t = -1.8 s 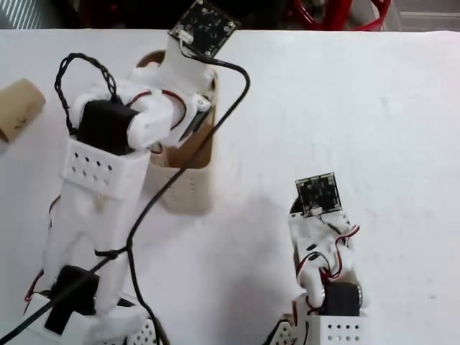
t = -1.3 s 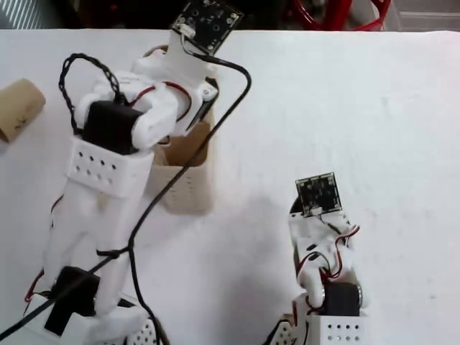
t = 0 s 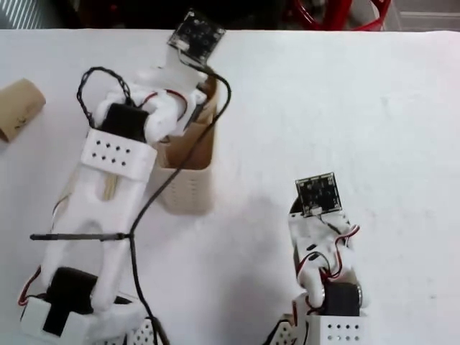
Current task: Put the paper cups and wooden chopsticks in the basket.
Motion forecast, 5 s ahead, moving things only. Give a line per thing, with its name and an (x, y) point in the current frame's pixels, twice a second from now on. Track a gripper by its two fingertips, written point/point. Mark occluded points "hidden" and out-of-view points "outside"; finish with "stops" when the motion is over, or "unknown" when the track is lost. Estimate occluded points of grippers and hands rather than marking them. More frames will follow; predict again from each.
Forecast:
brown paper cup: (16, 109) hidden (16, 109) (16, 109) (16, 109) (16, 109) hidden hidden (68, 36) (167, 59) (157, 73)
left gripper: (171, 86)/(193, 96) (40, 75)/(68, 80) outside (3, 126)/(30, 129) (4, 120)/(30, 124) (6, 113)/(30, 116) (13, 113)/(24, 115) (0, 72)/(9, 73) (72, 60)/(85, 62) (162, 78)/(174, 86) (155, 89)/(167, 97)
right gripper: (299, 198)/(305, 197) (299, 198)/(305, 197) (294, 201)/(300, 199) (290, 203)/(297, 201) stops

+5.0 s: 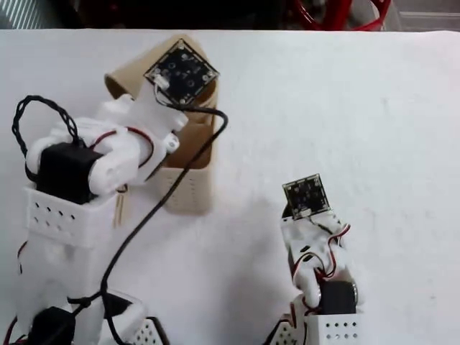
brown paper cup: (157, 73) (149, 87) (153, 82) (158, 76) (167, 72) (177, 74) (179, 75) (184, 82) (186, 88) stops
left gripper: (155, 89)/(167, 97) (154, 98)/(165, 106) (152, 89)/(163, 97) (154, 81)/(165, 89) (161, 72)/(179, 80) (146, 57)/(178, 58) (160, 60)/(188, 62) (174, 71)/(200, 79) (169, 81)/(193, 90) (139, 77)/(164, 81) (98, 98)/(123, 101)

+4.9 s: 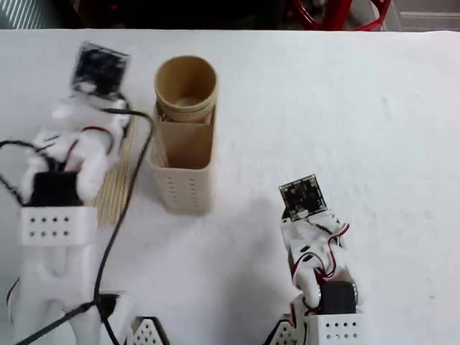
wooden chopstick: (122, 167) (122, 167) (122, 167) (122, 167) (122, 167) (122, 167) (124, 169) (124, 172) (123, 175) (120, 165) (106, 132)
wooden chopstick: (126, 168) (126, 168) (126, 168) (126, 168) (126, 168) (127, 168) (127, 170) (127, 173) (127, 176) (124, 166) (109, 132)
left gripper: (98, 94)/(124, 97) (95, 115)/(121, 117) (91, 136)/(119, 138) (88, 157)/(116, 158) (100, 153)/(126, 156) (117, 154)/(136, 157) (123, 156)/(135, 158) (125, 162)/(133, 164) (123, 168)/(130, 169) (119, 159)/(126, 160) (103, 131)/(112, 131)
right gripper: (287, 206)/(294, 203) (291, 217)/(297, 214) (294, 228)/(301, 225) (298, 239)/(304, 236) stops

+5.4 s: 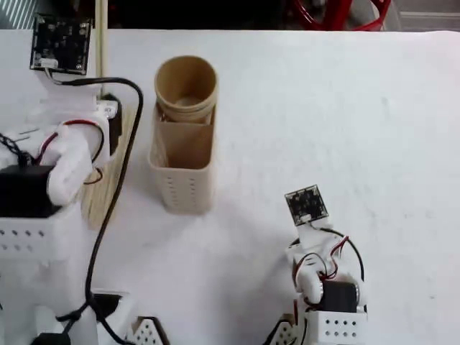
wooden chopstick: (99, 78) (125, 66) (165, 67) (194, 65) (195, 71) (196, 75) (195, 103) (195, 158) (195, 166) stops
wooden chopstick: (104, 78) (131, 66) (170, 67) (199, 65) (200, 71) (201, 75) (208, 92) (226, 153) (230, 185) (225, 188) (225, 188)
left gripper: (97, 94)/(106, 94) (123, 67)/(134, 70) (162, 57)/(174, 62) (191, 55)/(203, 59) (193, 68)/(203, 72) (194, 76)/(203, 80) (187, 75)/(202, 79) (171, 76)/(194, 78) (162, 91)/(184, 92) (136, 111)/(159, 113) (60, 145)/(83, 143)

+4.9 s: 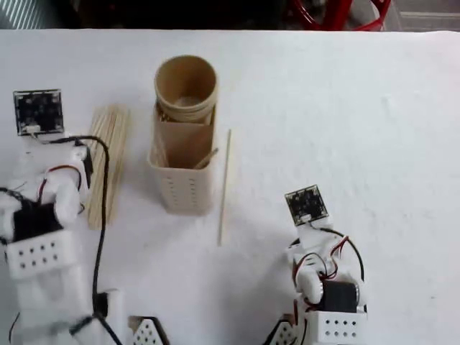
wooden chopstick: (195, 166) (195, 166) (195, 166) (195, 166) (194, 166) (194, 160) (195, 151) (196, 144) stops
left gripper: (57, 142)/(81, 141) (68, 155)/(91, 152) (72, 160)/(96, 157) (72, 160)/(96, 157) (69, 160)/(93, 157) (68, 161)/(91, 157) stops
right gripper: (298, 239)/(304, 236) (303, 221)/(310, 219) (320, 216)/(327, 215) (307, 212)/(314, 210) (251, 217)/(259, 212) (222, 222)/(232, 216) (217, 220)/(231, 214) (214, 219)/(231, 214) (214, 221)/(234, 216) stops

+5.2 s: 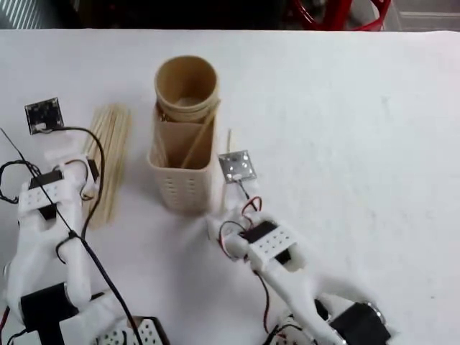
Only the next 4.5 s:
wooden chopstick: (225, 188) (248, 180) (268, 174) (279, 173) (282, 173) (281, 174) (289, 159) (268, 114) (210, 82) (193, 80)
right gripper: (216, 224)/(236, 218) (242, 208)/(263, 205) (266, 193)/(287, 191) (280, 176)/(301, 175) (265, 168)/(286, 164) (275, 169)/(284, 168) (285, 159)/(292, 158) (264, 123)/(272, 121) (204, 86)/(215, 83) (186, 75)/(199, 73)

